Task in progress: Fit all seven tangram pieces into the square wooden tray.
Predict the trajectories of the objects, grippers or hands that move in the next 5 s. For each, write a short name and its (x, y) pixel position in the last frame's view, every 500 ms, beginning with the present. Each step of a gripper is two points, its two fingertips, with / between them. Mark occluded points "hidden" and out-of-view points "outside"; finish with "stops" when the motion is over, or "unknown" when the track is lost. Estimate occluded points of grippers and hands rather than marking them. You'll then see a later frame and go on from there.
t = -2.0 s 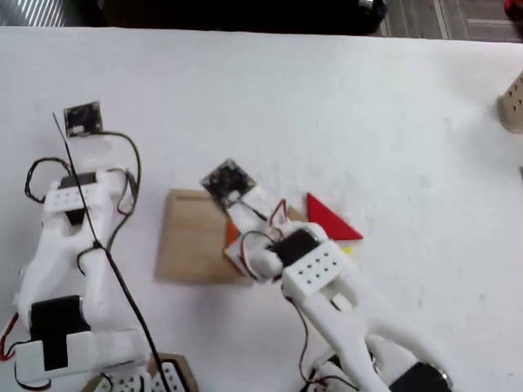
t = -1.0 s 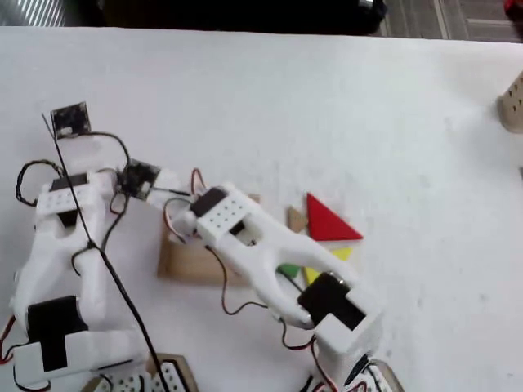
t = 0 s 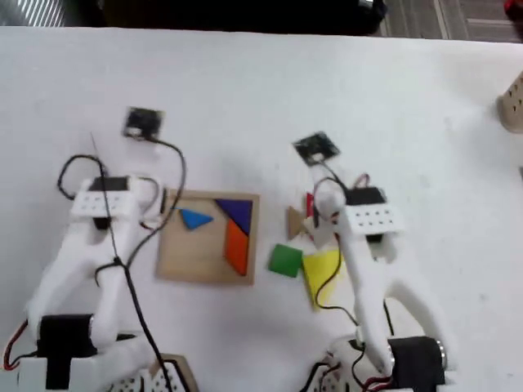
small blue triangle: (194, 219) hidden hidden hidden hidden (194, 204) stops
left gripper: (137, 211)/(148, 212) (172, 222)/(182, 226) (187, 222)/(196, 226) (185, 217)/(194, 221) (180, 215)/(190, 218) (176, 212)/(186, 214) (164, 210)/(174, 212) (148, 208)/(159, 209) (132, 206)/(143, 207) (125, 206)/(136, 206) (125, 206)/(136, 206)
right gripper: (318, 234)/(339, 225) (332, 237)/(353, 229) (337, 238)/(358, 231) (337, 238)/(358, 231) (337, 238)/(357, 231) (337, 238)/(357, 231) (332, 237)/(352, 230) (323, 237)/(343, 228) (315, 236)/(334, 225) (308, 237)/(327, 225) (302, 241)/(320, 225)

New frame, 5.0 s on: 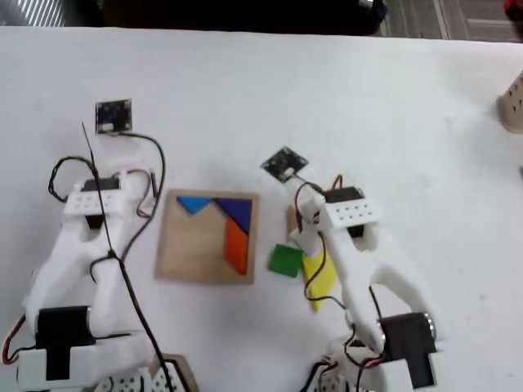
right gripper: (302, 241)/(320, 225) (300, 239)/(316, 223) (300, 239)/(316, 223) (299, 239)/(315, 222) (307, 239)/(323, 222) (314, 235)/(330, 218) (312, 223)/(330, 211) (293, 225)/(312, 214) (285, 229)/(306, 219) (273, 229)/(296, 224) (277, 229)/(300, 225)

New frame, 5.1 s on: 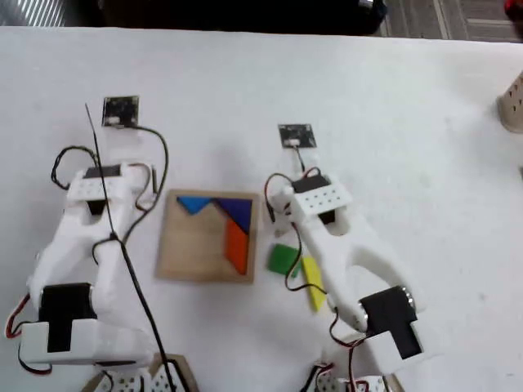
left gripper: (127, 200)/(138, 200) (127, 200)/(138, 200) (127, 200)/(138, 200) (127, 200)/(138, 200) (111, 198)/(122, 196) (107, 198)/(119, 195) (107, 198)/(119, 195) (111, 201)/(123, 199) (137, 215)/(148, 217) (177, 229)/(188, 234) (189, 236)/(200, 242)
right gripper: (279, 229)/(302, 225) (279, 229)/(301, 225) (281, 229)/(299, 225) (283, 228)/(301, 224) (263, 234)/(279, 226) (224, 248)/(231, 233) (214, 242)/(217, 224) (241, 231)/(251, 213) (323, 231)/(343, 221) (346, 229)/(367, 224) (346, 229)/(367, 224)

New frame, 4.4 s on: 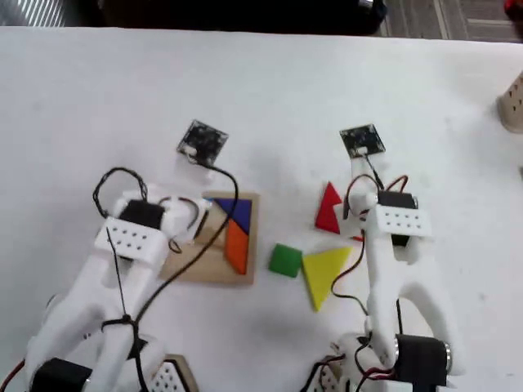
left gripper: (174, 228)/(186, 233) (187, 235)/(197, 240) (199, 242)/(209, 248) (195, 239)/(205, 244) (180, 229)/(191, 232) (180, 228)/(190, 230) (195, 234)/(204, 237) (202, 235)/(211, 239) (202, 231)/(211, 235) stops

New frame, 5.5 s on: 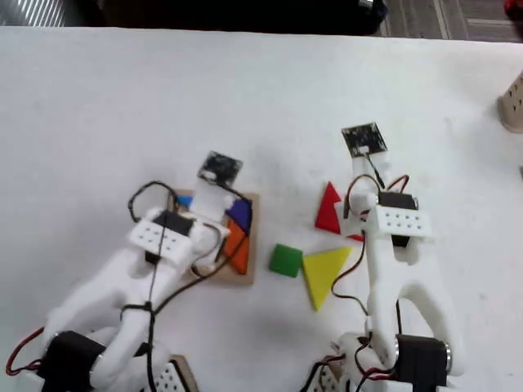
left gripper: (195, 250)/(205, 254) (196, 248)/(206, 252) (198, 246)/(207, 250) (198, 234)/(207, 237) (208, 227)/(217, 230) (213, 228)/(222, 231) (206, 225)/(215, 227) (189, 222)/(199, 224) (180, 237)/(190, 240) (189, 246)/(198, 251) (206, 244)/(214, 249)
right gripper: (346, 229)/(367, 224) (346, 229)/(367, 224) (346, 229)/(367, 224) (346, 229)/(367, 224) (346, 229)/(367, 224) (348, 230)/(368, 225) (348, 238)/(369, 230) (345, 252)/(364, 241) (344, 257)/(362, 245) stops

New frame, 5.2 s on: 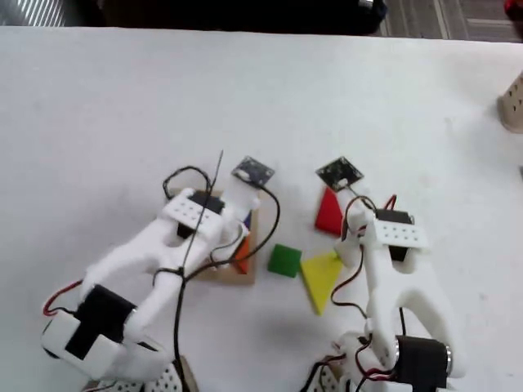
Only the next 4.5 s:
large yellow triangle: (322, 276) (322, 276) (321, 279) (317, 290) stops
left gripper: (212, 243)/(221, 248) (209, 246)/(217, 251) (184, 249)/(194, 253) (131, 232)/(143, 233) (107, 228)/(118, 225) (104, 220)/(115, 217) (103, 216)/(115, 213) stops
right gripper: (343, 257)/(362, 245) (343, 257)/(362, 245) (341, 258)/(359, 245) (330, 256)/(348, 241) (300, 267)/(311, 245) (282, 280)/(288, 255) (280, 276)/(287, 252) (278, 275)/(287, 251) (279, 281)/(288, 259) (275, 271)/(288, 252)

